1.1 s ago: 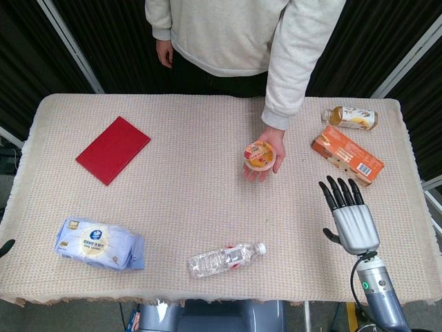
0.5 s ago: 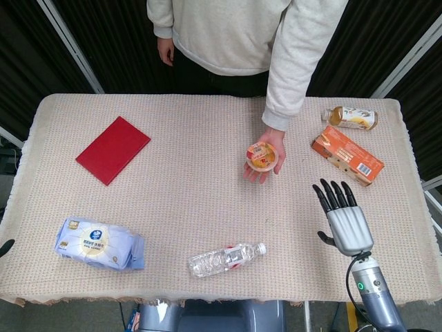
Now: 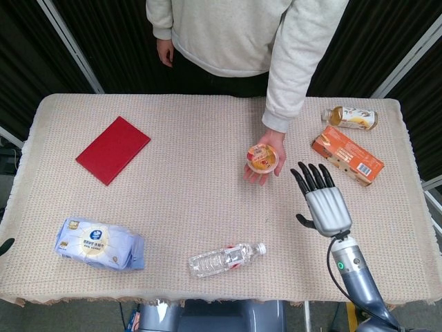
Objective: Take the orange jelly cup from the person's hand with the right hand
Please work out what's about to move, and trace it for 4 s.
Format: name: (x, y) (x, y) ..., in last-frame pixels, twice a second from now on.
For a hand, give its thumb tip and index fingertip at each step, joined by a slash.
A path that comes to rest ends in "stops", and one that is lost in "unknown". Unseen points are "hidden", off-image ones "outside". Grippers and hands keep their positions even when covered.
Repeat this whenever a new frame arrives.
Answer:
orange jelly cup: (262, 158) (262, 160) (262, 160) (262, 161) (262, 160) (276, 169) (304, 200) (303, 229) (304, 232)
right robot hand: (298, 216)/(291, 170) (265, 187)/(256, 148) (258, 177)/(248, 141) (260, 176)/(252, 146) (261, 176)/(253, 146) (274, 186)/(267, 154) (303, 217)/(296, 185) (304, 246)/(295, 211) (309, 248)/(295, 203)

